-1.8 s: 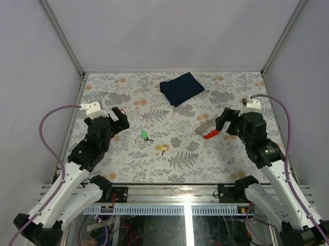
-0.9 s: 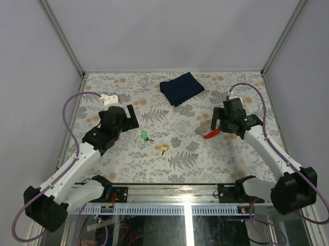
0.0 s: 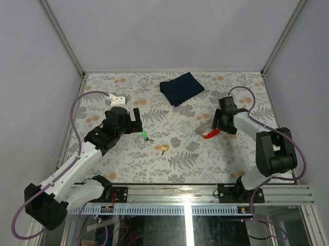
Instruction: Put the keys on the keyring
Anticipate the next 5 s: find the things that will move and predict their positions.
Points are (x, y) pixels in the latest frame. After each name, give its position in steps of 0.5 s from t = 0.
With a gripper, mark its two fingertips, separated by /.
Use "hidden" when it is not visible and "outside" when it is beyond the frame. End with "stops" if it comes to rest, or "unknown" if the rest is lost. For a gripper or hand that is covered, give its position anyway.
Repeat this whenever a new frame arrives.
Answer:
metal keyring holder with red handle: (207, 129) (207, 129) (208, 131) (207, 134) (200, 138) (198, 139) (198, 139) (198, 139) (198, 139) (198, 139) (196, 132)
robot's left gripper: (122, 124)/(141, 122) (123, 124)/(141, 123) (123, 124)/(141, 123) (135, 128)/(153, 129) (156, 133)/(172, 136) (159, 130)/(174, 132) (155, 128)/(171, 130) (155, 128)/(170, 131) (154, 129)/(169, 132) (154, 130)/(169, 132) (153, 122)/(169, 125)
robot's right gripper: (216, 130)/(228, 133) (215, 129)/(226, 132) (217, 129)/(223, 130) (217, 131)/(220, 132) (206, 134)/(208, 134) (201, 135)/(209, 134) (203, 121)/(211, 121) (203, 125)/(210, 125) (203, 128)/(208, 128) (204, 127)/(204, 127) (205, 121)/(205, 121)

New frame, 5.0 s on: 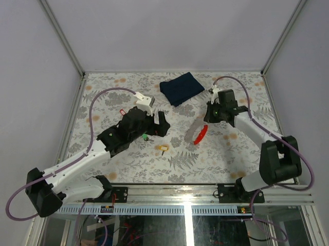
metal keyring holder with red handle: (196, 132) (191, 132) (190, 137) (180, 162) (173, 179) (172, 179) (172, 179) (172, 179) (174, 175) (182, 148) (181, 141)
robot's left gripper: (153, 121)/(169, 124) (154, 112)/(167, 121) (165, 121)/(169, 127) (175, 123)/(177, 128) (157, 119)/(168, 124) (149, 123)/(161, 126) (150, 125)/(162, 129) (151, 125)/(163, 129) (151, 126)/(163, 130) (152, 116)/(163, 123) (158, 112)/(163, 122)
robot's right gripper: (205, 120)/(205, 120) (193, 120)/(193, 120) (187, 122)/(187, 122) (187, 124)/(187, 124) (196, 132)/(204, 128) (192, 157)/(201, 153) (183, 165)/(189, 161) (181, 169)/(185, 166) (184, 165)/(184, 165) (183, 142)/(183, 142) (182, 130)/(182, 130)

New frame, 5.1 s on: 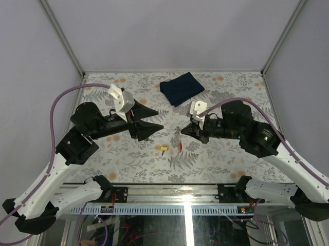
metal keyring holder with red handle: (179, 142) (162, 150) (164, 148) (172, 144) (168, 145) (172, 145) (171, 145) (169, 146) (168, 146) (167, 147) (158, 148)
robot's left gripper: (159, 113)/(164, 125) (163, 124)/(163, 132) (164, 129)/(164, 133) (166, 129)/(166, 133) (167, 130)/(167, 133) (168, 130)/(168, 131) (169, 129)/(169, 130) (168, 129)/(168, 129) (167, 131)/(167, 131) (166, 130)/(166, 130) (160, 132)/(161, 133)
robot's right gripper: (181, 131)/(181, 131) (175, 134)/(175, 134) (172, 132)/(172, 132) (170, 130)/(170, 130) (168, 131)/(168, 131) (167, 132)/(167, 132) (168, 132)/(168, 132) (168, 132)/(168, 132) (173, 138)/(173, 131) (174, 130)/(175, 123) (168, 118)/(170, 111)

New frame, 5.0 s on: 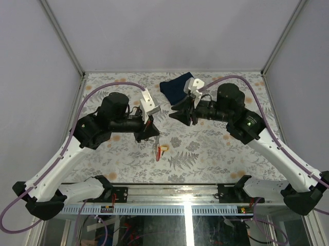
metal keyring holder with red handle: (157, 148) (161, 145) (164, 148) (170, 156) (173, 160) (174, 161) (174, 159) (176, 156) (174, 151) (174, 145) (176, 141)
robot's left gripper: (160, 133)/(160, 133) (159, 133)/(159, 133) (166, 139)/(166, 140) (173, 149)/(173, 150) (174, 149)/(174, 150) (176, 149)/(176, 149) (176, 147)/(176, 149) (166, 142)/(167, 149) (167, 142)/(167, 148) (165, 140)/(166, 146) (167, 137)/(168, 143)
robot's right gripper: (169, 115)/(171, 109) (178, 129)/(180, 122) (184, 137)/(186, 130) (177, 153)/(176, 146) (175, 150)/(175, 146) (175, 150)/(174, 147) (175, 148)/(175, 148) (176, 142)/(176, 142) (176, 139)/(176, 139) (177, 132)/(177, 132) (179, 130)/(179, 130)

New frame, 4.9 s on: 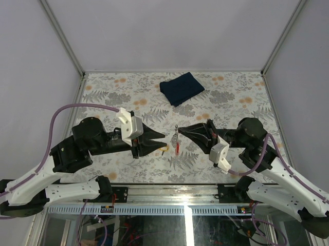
metal keyring holder with red handle: (176, 141) (177, 141) (175, 141) (175, 146) (175, 149) (174, 151) stops
robot's left gripper: (166, 137)/(168, 143) (169, 135)/(170, 141) (170, 131)/(171, 137) (177, 133)/(178, 137) (178, 133)/(179, 137) (179, 134)/(179, 138) (178, 135)/(179, 138) (179, 136)/(179, 137) (176, 136)/(176, 137) (176, 140)/(176, 141) (173, 141)/(173, 142)
robot's right gripper: (178, 130)/(178, 130) (181, 127)/(181, 127) (180, 126)/(180, 126) (178, 131)/(178, 131) (177, 135)/(177, 135) (176, 137)/(176, 137) (177, 137)/(177, 137) (177, 137)/(177, 137) (180, 141)/(180, 136) (180, 141)/(180, 136) (175, 143)/(175, 137)

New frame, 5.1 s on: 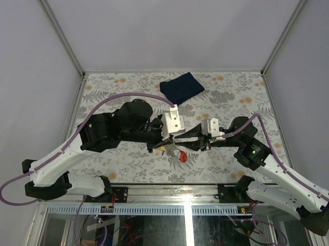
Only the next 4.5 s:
metal keyring holder with red handle: (176, 152) (175, 152) (170, 152) (172, 149) (174, 144) (176, 147) (179, 150) (179, 149) (177, 149) (176, 151)
robot's left gripper: (173, 141)/(173, 142) (174, 141)/(174, 142) (173, 142)/(173, 144) (158, 136)/(159, 143) (163, 134)/(165, 139) (165, 128)/(167, 133) (175, 132)/(176, 138) (178, 136)/(179, 140) stops
robot's right gripper: (175, 143)/(175, 138) (174, 145)/(174, 142) (173, 143)/(173, 143) (172, 141)/(172, 141) (174, 133)/(174, 133) (178, 131)/(178, 131) (181, 135)/(181, 135) (181, 135)/(181, 135) (180, 135)/(180, 135) (178, 137)/(178, 137)

